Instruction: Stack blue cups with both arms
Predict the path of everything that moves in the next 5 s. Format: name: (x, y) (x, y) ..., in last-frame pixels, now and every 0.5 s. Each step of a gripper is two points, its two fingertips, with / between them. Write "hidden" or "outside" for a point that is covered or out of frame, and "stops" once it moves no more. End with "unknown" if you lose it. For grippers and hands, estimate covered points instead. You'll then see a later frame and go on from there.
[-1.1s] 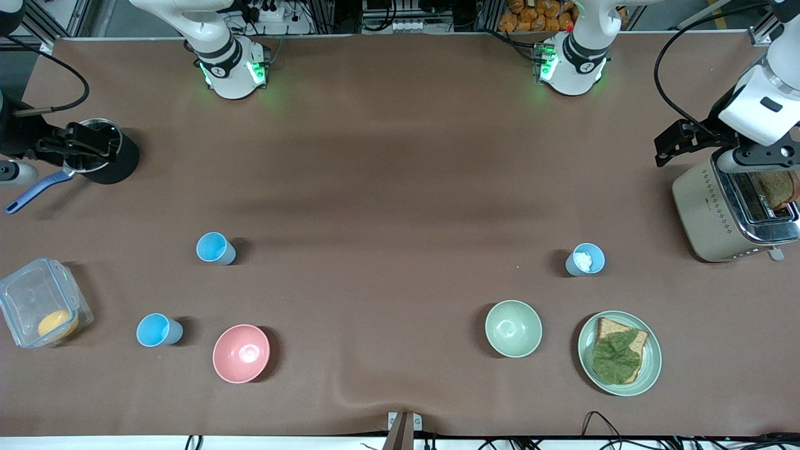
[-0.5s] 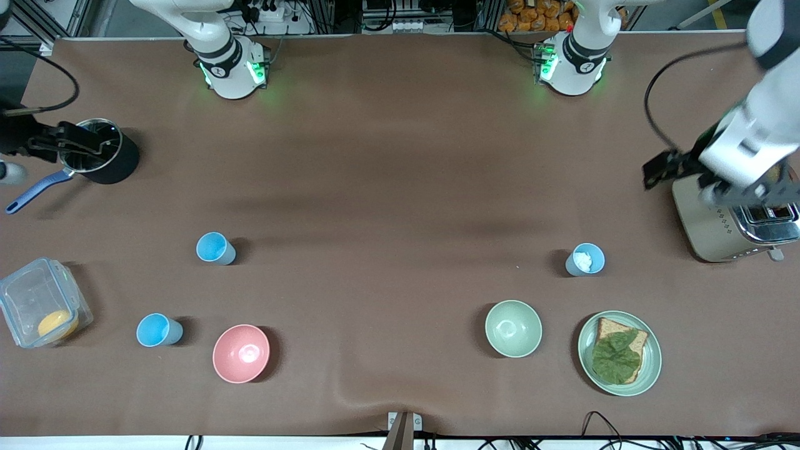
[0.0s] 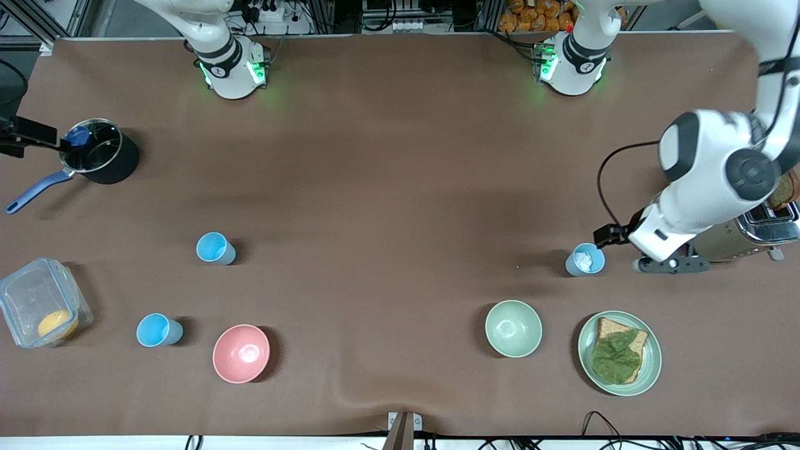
blue cup with white contents: (585, 260) (585, 260) (584, 260) (574, 259) (543, 255) (492, 238) (433, 217) (409, 213) (403, 214) stops
empty blue cup: (215, 249) (215, 249) (215, 249) (215, 249) (215, 249) (215, 249) (215, 249) (218, 247) (218, 244) (236, 234) (301, 204)
robot's left gripper: (600, 245)/(639, 245) (587, 261)/(621, 259) (586, 265)/(616, 263) (591, 266)/(598, 266) (555, 255)/(556, 255) (504, 237)/(505, 237) (435, 211)/(436, 211) (415, 212)/(416, 212) (409, 214)/(418, 211) (400, 225)/(431, 214) (475, 251)/(513, 239)
robot's right gripper: (27, 153)/(70, 149) outside/(44, 156) (32, 199)/(75, 197) (114, 231)/(149, 230) (159, 240)/(194, 241) (169, 240)/(203, 241) (186, 246)/(216, 246) (205, 247)/(210, 247) (207, 251)/(208, 251) (214, 232)/(216, 232) (290, 197)/(291, 198)

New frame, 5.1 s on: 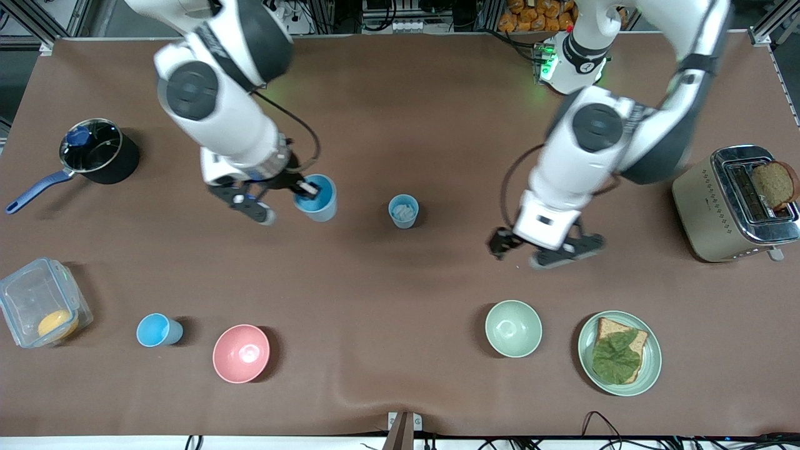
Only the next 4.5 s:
empty blue cup: (316, 198) (374, 204) (400, 208) stops
robot's left gripper: (500, 257)/(539, 246) (590, 244)/(639, 240) (654, 218)/(710, 216) (694, 194)/(754, 194) (692, 174)/(746, 171) (674, 169)/(728, 167) (670, 169)/(723, 167) (660, 170)/(713, 169) stops
robot's right gripper: (306, 194)/(307, 195) (376, 196)/(377, 197) (386, 203)/(387, 204) (393, 196)/(394, 197) (395, 193)/(396, 194) (393, 193)/(395, 195) (362, 191)/(385, 211) (268, 199)/(309, 211) (190, 191)/(235, 191) (125, 173)/(173, 171)

